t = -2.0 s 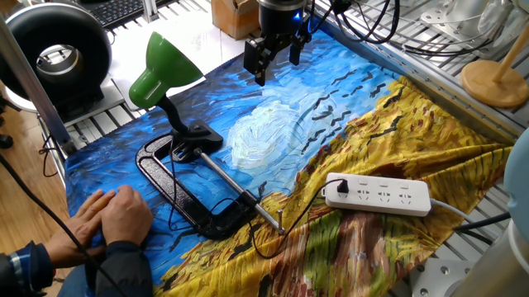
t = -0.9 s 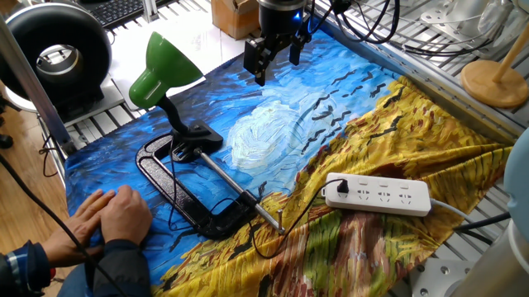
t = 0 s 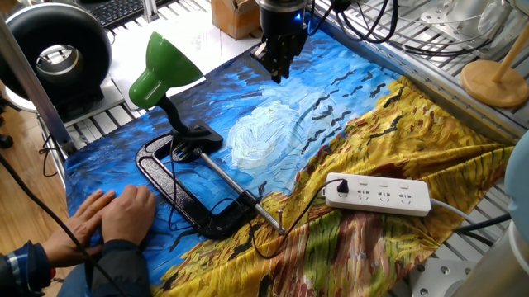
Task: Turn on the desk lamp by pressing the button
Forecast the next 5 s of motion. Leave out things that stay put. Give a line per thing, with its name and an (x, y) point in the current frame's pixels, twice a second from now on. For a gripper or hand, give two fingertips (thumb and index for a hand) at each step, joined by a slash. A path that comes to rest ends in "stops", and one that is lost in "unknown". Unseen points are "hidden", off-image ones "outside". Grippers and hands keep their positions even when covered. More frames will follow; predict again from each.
hand on the right: (112, 202)/(130, 186) (112, 202)/(130, 186) (112, 202)/(131, 187) (112, 202)/(131, 187) (112, 202)/(131, 186) (112, 202)/(131, 186) (111, 202)/(130, 186) (111, 202)/(130, 186) (111, 202)/(130, 186) (111, 202)/(130, 186) (86, 201)/(104, 184)
gripper: (279, 77)/(279, 77) (280, 77)/(280, 77) (281, 77)/(281, 77) (282, 75)/(283, 75) (287, 68)/(287, 68) (284, 67)/(284, 66) (277, 65)/(278, 64) (274, 67)/(274, 67) (273, 66)/(273, 65) (282, 69)/(283, 69) (287, 71)/(287, 71)

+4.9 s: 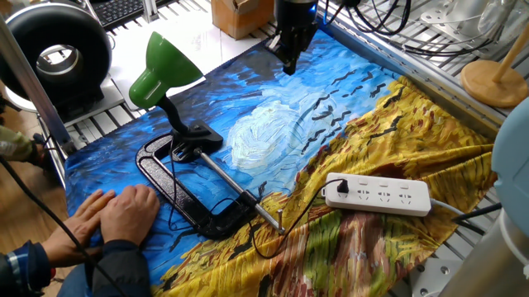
green desk lamp: (174, 91) (174, 91) (174, 91) (174, 91) (182, 87) (193, 81) (192, 81) (181, 85) (179, 85) (182, 80) (182, 78)
black C-clamp: (201, 190) (201, 190) (201, 190) (201, 190) (206, 186) (212, 179) (211, 179) (205, 182) (203, 182) (203, 177) (203, 175)
hand on the right: (111, 202)/(130, 186) (13, 197)/(28, 174) (31, 193)/(41, 170) (116, 186)/(131, 167) (155, 175)/(172, 163) (164, 167)/(181, 154) (163, 167)/(180, 154) (157, 173)/(173, 160) (155, 173)/(169, 159) (155, 167)/(168, 153) (154, 163)/(167, 149)
gripper: (288, 71)/(288, 71) (272, 64)/(273, 63) (243, 72)/(243, 72) (236, 78)/(236, 78) (233, 77)/(233, 77) (231, 77)/(231, 77) (230, 79)/(230, 79) (235, 78)/(236, 78) (232, 74)/(232, 74) stops

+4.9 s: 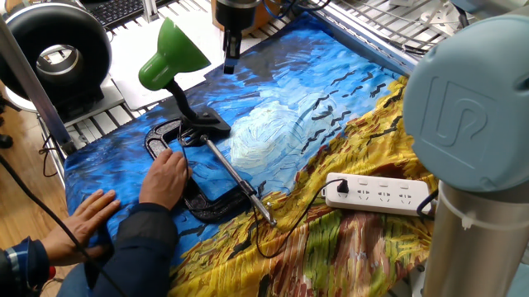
gripper: (227, 73)/(227, 72) (232, 69)/(232, 69) (226, 76)/(226, 75) (228, 77)/(228, 77) (232, 74)/(232, 74) (224, 86)/(224, 86) (215, 100)/(215, 100) (211, 106)/(211, 106) (211, 109)/(211, 109) (211, 111)/(211, 111) (221, 109)/(221, 108)

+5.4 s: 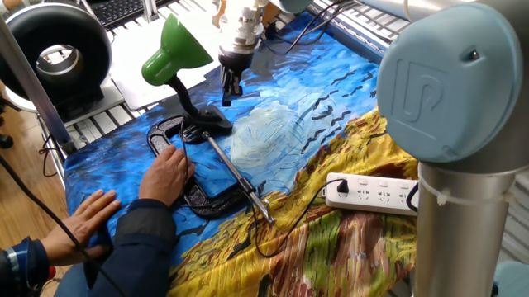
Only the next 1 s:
gripper: (226, 106)/(226, 105) (254, 88)/(254, 88) (263, 78)/(263, 77)

